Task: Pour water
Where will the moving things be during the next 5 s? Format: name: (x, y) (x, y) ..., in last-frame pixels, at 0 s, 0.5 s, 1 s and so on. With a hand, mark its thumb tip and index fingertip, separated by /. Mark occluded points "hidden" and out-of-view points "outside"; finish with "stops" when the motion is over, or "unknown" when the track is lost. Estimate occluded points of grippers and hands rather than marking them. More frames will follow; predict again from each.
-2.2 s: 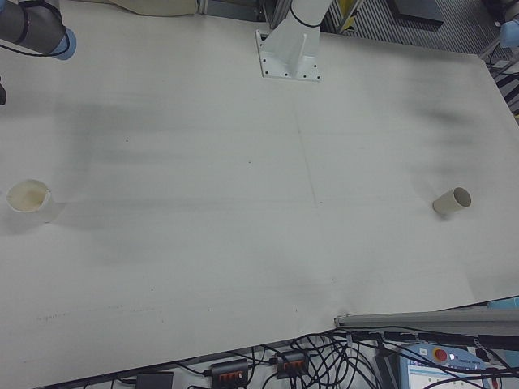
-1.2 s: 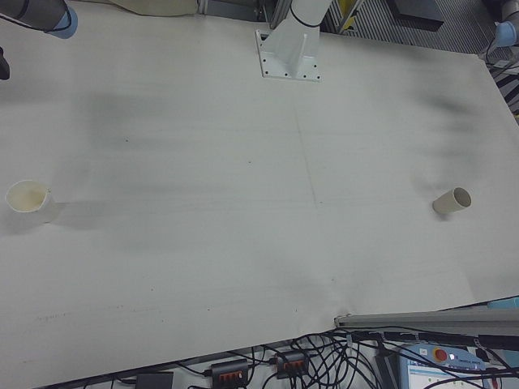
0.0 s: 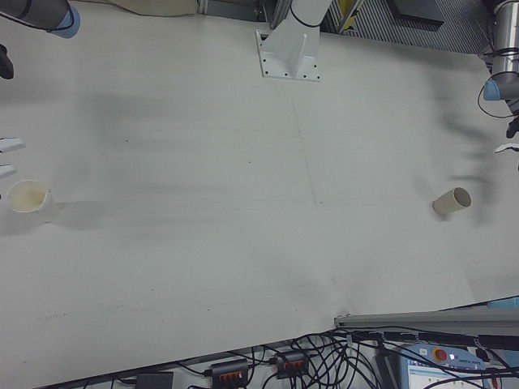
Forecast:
beige cup: (452, 201) (452, 201) (452, 201) (452, 201) (452, 201) (452, 201) (453, 201) (455, 200) (459, 196) (468, 186) (475, 177)
left robot hand: (24, 144)/(16, 170) (25, 136)/(16, 164) (23, 133)/(15, 164) (21, 131)/(13, 163) (18, 127)/(10, 162) (15, 123)/(6, 160) outside outside outside outside (7, 153)/(0, 199)
right robot hand: (495, 151)/(517, 199) (481, 164)/(504, 217) (466, 172)/(493, 223) (452, 180)/(483, 230) (443, 183)/(473, 233) (438, 184)/(464, 233) (440, 187)/(457, 224) (441, 191)/(449, 215) (445, 189)/(448, 205) (454, 178)/(457, 196) (462, 169)/(466, 188)

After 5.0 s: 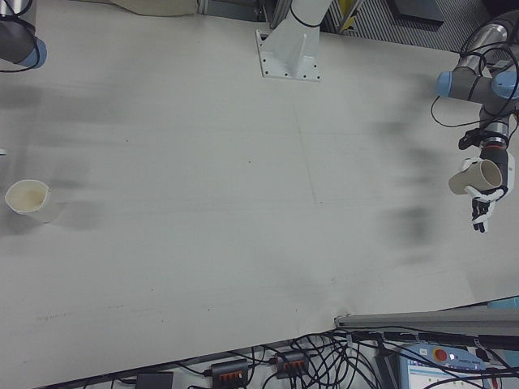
stack of white paper cups: (32, 201) (31, 200) (30, 199) (32, 205) (32, 206) (32, 204) (32, 202) (34, 198) (39, 195) (49, 193) (64, 189)
beige cup: (475, 177) (476, 177) (477, 177) (478, 176) (478, 175) (477, 176) (476, 177) (479, 176) (478, 175) (469, 174) (457, 173)
left robot hand: (6, 152)/(0, 199) (21, 162)/(0, 208) (36, 171)/(0, 218) (41, 168)/(0, 219) (42, 168)/(0, 220) (43, 170)/(0, 221) (45, 173)/(0, 223) (51, 179)/(30, 219) (58, 180)/(58, 212) (65, 171)/(71, 201) (77, 161)/(89, 190)
right robot hand: (461, 169)/(465, 188) (462, 169)/(467, 188) (463, 169)/(468, 188) (464, 167)/(469, 186) (463, 167)/(468, 186) (462, 167)/(467, 187) (462, 168)/(466, 187) (464, 167)/(469, 186) (463, 166)/(468, 185) (454, 165)/(459, 184) (442, 164)/(446, 183)

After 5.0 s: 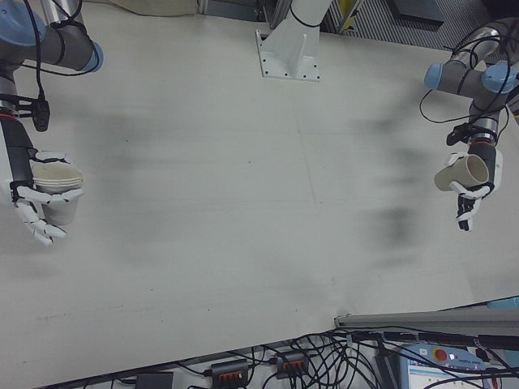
stack of white paper cups: (58, 191) (116, 172) (174, 153) (232, 134) (283, 88) (276, 83) (243, 88) (163, 104) (82, 120) (40, 128) hidden
beige cup: (461, 173) (414, 169) (367, 164) (320, 160) (297, 147) (307, 139) (332, 139) (381, 158) (431, 177) (468, 186) (483, 188)
left robot hand: (71, 163)/(84, 192) (126, 142)/(144, 173) (181, 122)/(204, 154) (236, 101)/(264, 135) (302, 60)/(317, 90) (299, 56)/(309, 89) (270, 63)/(275, 98) (194, 82)/(193, 113) (118, 102)/(111, 128) (78, 112)/(68, 135) outside
right robot hand: (447, 165)/(451, 183) (399, 161)/(401, 179) (352, 157)/(352, 176) (305, 154)/(302, 172) (283, 140)/(280, 161) (291, 132)/(289, 154) (314, 132)/(312, 152) (366, 149)/(365, 170) (418, 167)/(418, 187) (456, 177)/(457, 196) (471, 179)/(473, 197)

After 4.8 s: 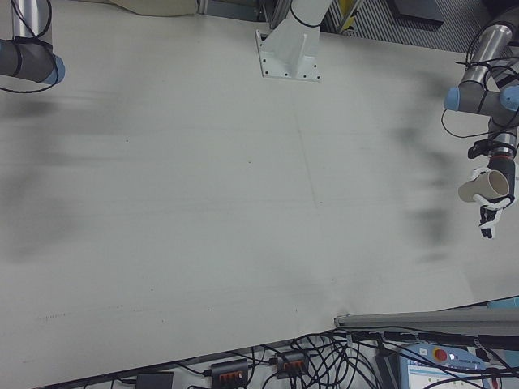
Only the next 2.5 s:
stack of white paper cups: hidden hidden hidden (10, 217) (23, 233) (30, 239)
beige cup: (483, 186) (482, 190) (481, 193) (480, 196) (478, 198) (476, 199)
right robot hand: (472, 177)/(474, 196) (470, 182)/(473, 200) (468, 187)/(472, 203) (466, 192)/(471, 206) (463, 193)/(469, 208) (462, 194)/(468, 209)

